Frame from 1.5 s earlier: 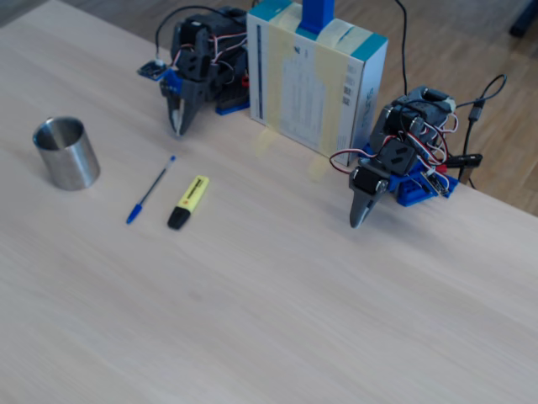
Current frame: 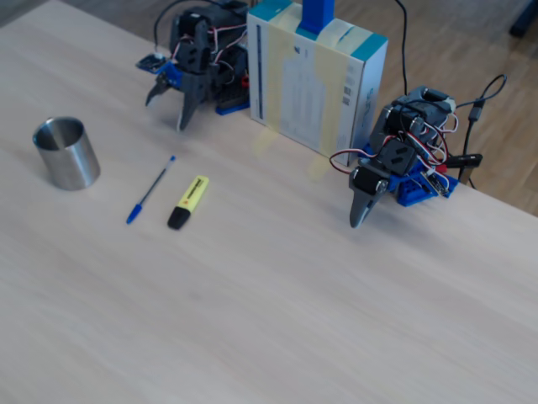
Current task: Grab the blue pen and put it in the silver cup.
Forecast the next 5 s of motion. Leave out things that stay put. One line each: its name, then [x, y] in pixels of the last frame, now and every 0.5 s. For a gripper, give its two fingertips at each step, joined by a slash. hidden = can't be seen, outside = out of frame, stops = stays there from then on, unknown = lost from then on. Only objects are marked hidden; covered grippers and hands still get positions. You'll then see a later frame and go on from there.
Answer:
blue pen: [151, 189] [151, 189] [151, 189] [151, 189] [151, 189] [151, 189] [151, 189] [151, 189] [152, 190] [157, 190] [164, 189]
gripper: [174, 132]/[158, 121] [175, 134]/[154, 124] [188, 161]/[161, 154] [197, 192]/[169, 184] [191, 200]/[163, 192] [176, 199]/[150, 189] [164, 199]/[141, 187] [161, 212]/[138, 200] [160, 213]/[144, 204] [161, 204]/[159, 203] [162, 202]/[161, 202]

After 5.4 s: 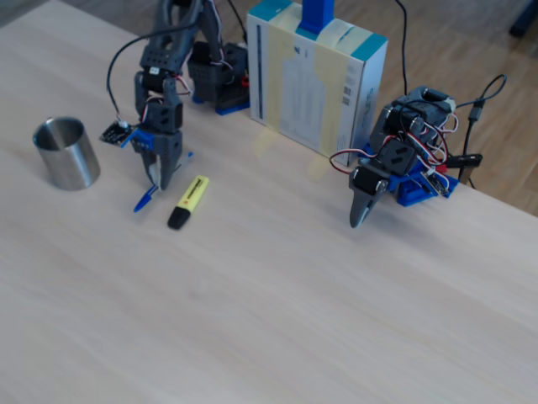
blue pen: [162, 183] [156, 166] [127, 143] [79, 113] [55, 87] [31, 60] [29, 76] [41, 99] [55, 115] [55, 111] [46, 98]
gripper: [159, 194]/[158, 194] [163, 173]/[162, 172] [138, 151]/[137, 151] [57, 91]/[55, 91] [25, 35]/[24, 35] [17, 42]/[16, 42] [15, 66]/[14, 65] [29, 94]/[29, 94] [43, 112]/[43, 112] [49, 117]/[48, 116] [30, 78]/[29, 78]

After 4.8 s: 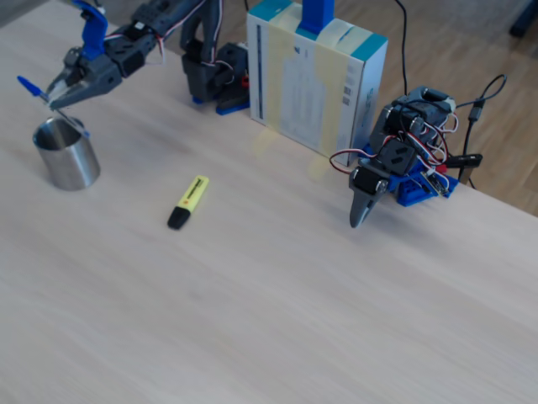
blue pen: [53, 106] [36, 86] [29, 100] [32, 120] [24, 112] [10, 97] [8, 107] [15, 132] [12, 122] [0, 69] [11, 74]
gripper: [42, 99]/[41, 99] [26, 66]/[25, 66] [21, 96]/[20, 96] [23, 112]/[22, 112] [22, 112]/[20, 111] outside outside [3, 130]/[2, 129] [2, 119]/[1, 118] outside outside

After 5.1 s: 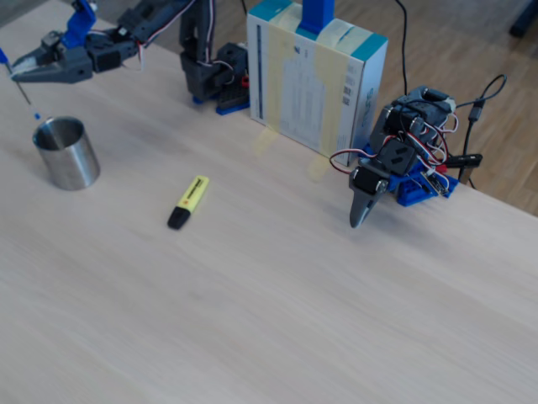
blue pen: [14, 76] [27, 94] [40, 111] [49, 128] [54, 144] [57, 153] stops
gripper: [5, 71]/[4, 70] [11, 88]/[11, 88] [24, 109]/[23, 108] [35, 119]/[35, 119] [36, 120]/[34, 119] [37, 117]/[32, 112] [44, 93]/[32, 87] [84, 84]/[69, 81] [129, 114]/[112, 111] [145, 132]/[130, 127] [174, 141]/[160, 134]

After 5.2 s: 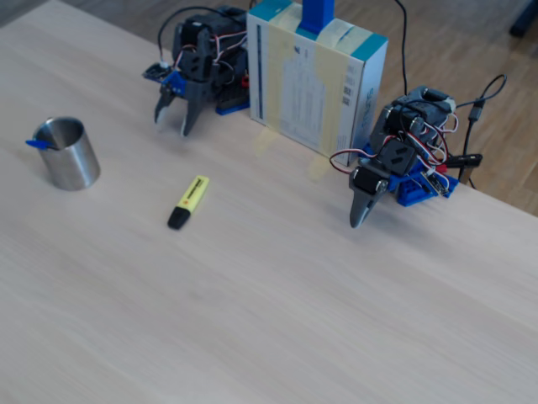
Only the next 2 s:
gripper: [178, 140]/[165, 133] [178, 139]/[177, 139] stops

